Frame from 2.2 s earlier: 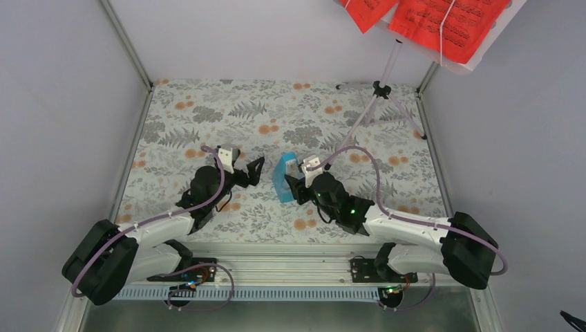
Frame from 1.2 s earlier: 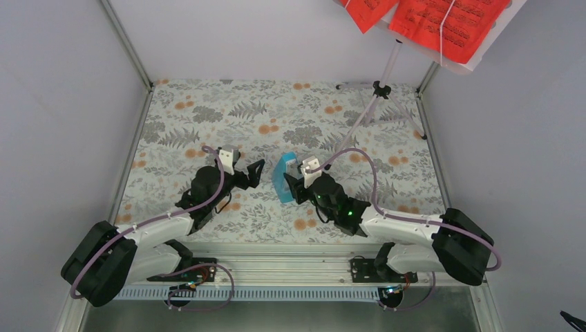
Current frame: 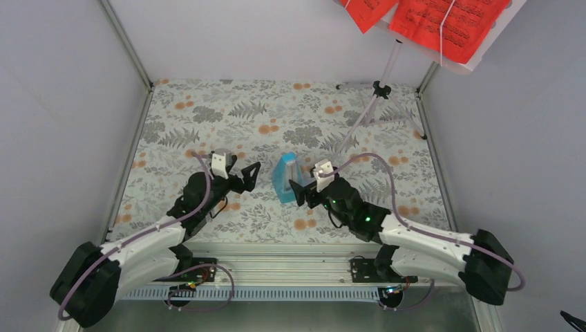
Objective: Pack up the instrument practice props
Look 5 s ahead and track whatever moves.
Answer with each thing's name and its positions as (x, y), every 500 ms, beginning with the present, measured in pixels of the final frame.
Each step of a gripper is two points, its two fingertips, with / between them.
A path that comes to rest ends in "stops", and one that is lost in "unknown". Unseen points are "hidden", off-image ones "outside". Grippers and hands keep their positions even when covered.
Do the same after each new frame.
blue metronome: (287, 177) (289, 178) (289, 178) (289, 178) (289, 178) (289, 178) (287, 177) (267, 171) (210, 165) (183, 162) (181, 162)
robot's left gripper: (237, 157)/(260, 164) (259, 139)/(280, 157) (286, 151)/(299, 174) (291, 153)/(298, 167) (292, 154)/(298, 164) (288, 151)/(300, 170) (286, 152)/(299, 170) (258, 145)/(271, 154) (175, 143)/(192, 139) (154, 153)/(183, 141) (157, 88)/(191, 84)
robot's right gripper: (290, 181)/(316, 167) (317, 133)/(346, 126) (342, 141)/(363, 141) (340, 144)/(360, 142) (340, 144)/(360, 142) (342, 144)/(362, 141) (343, 144)/(363, 141) (343, 145)/(364, 143) (344, 146)/(365, 144) (345, 147)/(366, 144) (362, 131)/(385, 135)

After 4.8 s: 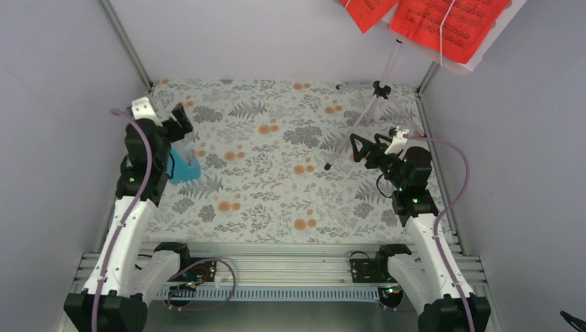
blue metronome: (181, 162) (181, 162) (181, 162) (181, 162) (181, 162) (182, 162) (187, 161) (240, 166) (278, 171) stops
robot's left gripper: (149, 116)/(181, 105) (165, 103)/(198, 102) (164, 111)/(197, 111) (154, 114)/(187, 112) (124, 133)/(154, 122) (158, 136)/(184, 130) (168, 139)/(186, 136) (217, 144)/(233, 143) (269, 147)/(289, 147) (267, 141)/(296, 144) (256, 127)/(284, 135)
robot's right gripper: (353, 135)/(376, 135) (390, 113)/(409, 120) (389, 74)/(405, 71) (382, 70)/(401, 65) (379, 102)/(400, 101) (366, 118)/(387, 119) (365, 120)/(386, 121) (325, 136)/(345, 130) (302, 160)/(322, 150) (295, 184)/(314, 173) (288, 182)/(308, 174)

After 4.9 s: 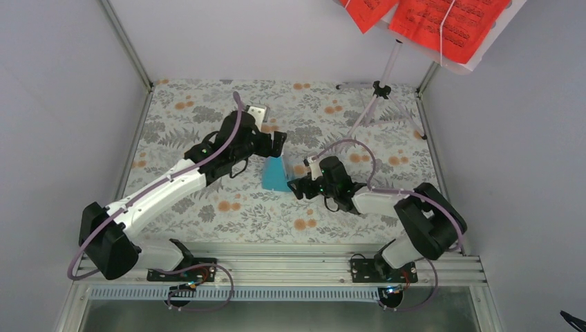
blue metronome: (277, 171) (276, 161) (276, 161) (277, 160) (277, 160) (276, 159) (276, 159) (276, 159) (277, 159) (272, 159) (260, 160)
robot's left gripper: (258, 128)/(286, 135) (258, 120)/(283, 134) (270, 124)/(288, 141) (280, 131)/(291, 149) (282, 134)/(288, 145) (282, 134)/(288, 145) (281, 133)/(287, 143) (275, 130)/(287, 148) (215, 96)/(245, 110) (197, 112)/(230, 122) (194, 111)/(227, 120)
robot's right gripper: (288, 184)/(307, 175) (290, 165)/(311, 157) (284, 181)/(301, 165) (283, 183)/(302, 167) (281, 182)/(298, 166) (281, 179)/(295, 167) (285, 176)/(295, 167) (289, 176)/(307, 161) (297, 145)/(311, 138) (289, 160)/(295, 157) (263, 178)/(270, 174)

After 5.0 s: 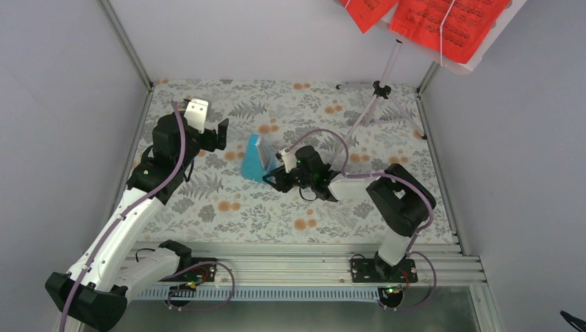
blue metronome: (259, 160) (252, 157) (233, 153) (207, 150) (198, 148) stops
white tripod music stand: (394, 66) (394, 66) (394, 66) (394, 66) (394, 66) (394, 66) (392, 67) (388, 68) (364, 71) (324, 74) (309, 78)
red music sheet: (367, 9) (367, 9) (367, 9) (367, 9) (367, 9) (367, 9) (365, 10) (360, 11) (329, 14) (277, 20) (260, 25)
red music sheet: (450, 22) (450, 22) (450, 22) (450, 22) (450, 22) (450, 22) (448, 22) (443, 23) (417, 23) (373, 23) (358, 23)
robot's left gripper: (194, 111)/(227, 120) (193, 113)/(226, 122) (193, 114)/(226, 124) (189, 118)/(222, 126) (176, 110)/(212, 116) (173, 102)/(211, 107) (177, 106)/(214, 112) (179, 106)/(216, 112) stops
robot's right gripper: (264, 178)/(271, 173) (272, 171)/(279, 164) (244, 170)/(249, 161) (209, 173)/(212, 163) (248, 171)/(257, 153) (349, 121)/(371, 126) (356, 110)/(371, 116) (356, 112)/(358, 113) (344, 119)/(346, 119) (306, 131)/(308, 131) (301, 136)/(303, 135)

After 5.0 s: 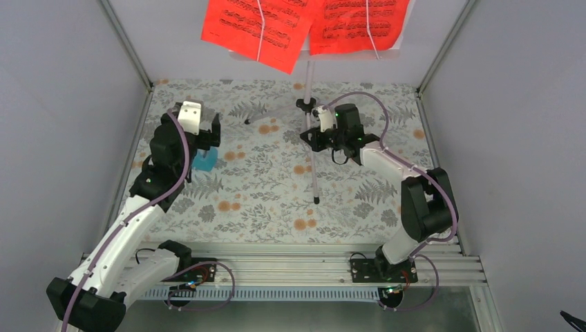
red music sheet: (260, 26) (266, 27) (270, 28) (272, 27) stops
red music sheet: (358, 23) (361, 22) (364, 22) (365, 21) (371, 20) stops
robot's left gripper: (182, 108)/(217, 115) (181, 108)/(217, 115) (180, 109)/(216, 116) (171, 112)/(209, 117) (169, 112)/(207, 115) (183, 60)/(218, 74) (218, 48)/(239, 62) (226, 38)/(239, 49) (234, 36)/(238, 39) (237, 36)/(237, 36) (233, 37)/(234, 37)
robot's right gripper: (302, 136)/(304, 135) (308, 135)/(310, 134) (311, 136)/(328, 127) (315, 147)/(332, 139) (321, 142)/(340, 136) (300, 133)/(314, 121) (299, 104)/(306, 84) (282, 48)/(288, 38) (279, 26)/(284, 19) (275, 13)/(278, 8) (275, 10)/(275, 9)

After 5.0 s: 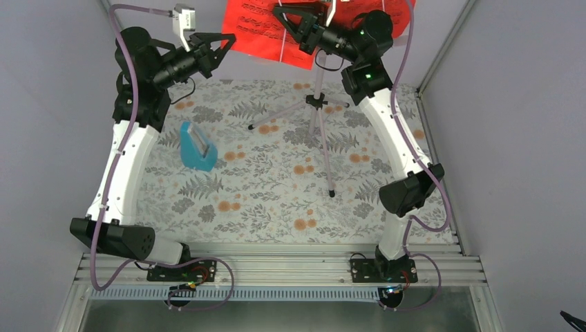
red music sheet: (275, 25) (234, 26) (211, 44) (206, 65) (219, 90) (251, 121) (256, 171) (257, 173) (273, 163) (269, 180) (261, 188)
robot's left gripper: (233, 37)/(233, 37) (204, 49)/(205, 49) (188, 93)/(188, 93) (187, 121)/(188, 121) (195, 133)/(196, 133) (210, 142)/(211, 142) (222, 169)/(222, 169) (225, 175)/(225, 175) (243, 170)/(243, 170) (253, 171)/(253, 171) (238, 189)/(238, 189)
robot's right gripper: (275, 10)/(275, 9) (274, 10)/(274, 9) (273, 14)/(275, 9) (274, 15)/(275, 14) (283, 20)/(283, 19) (285, 21)/(288, 18) (291, 38)/(302, 23) (294, 49)/(309, 29) (301, 62)/(319, 38) (306, 62)/(326, 40) (309, 72)/(334, 56)

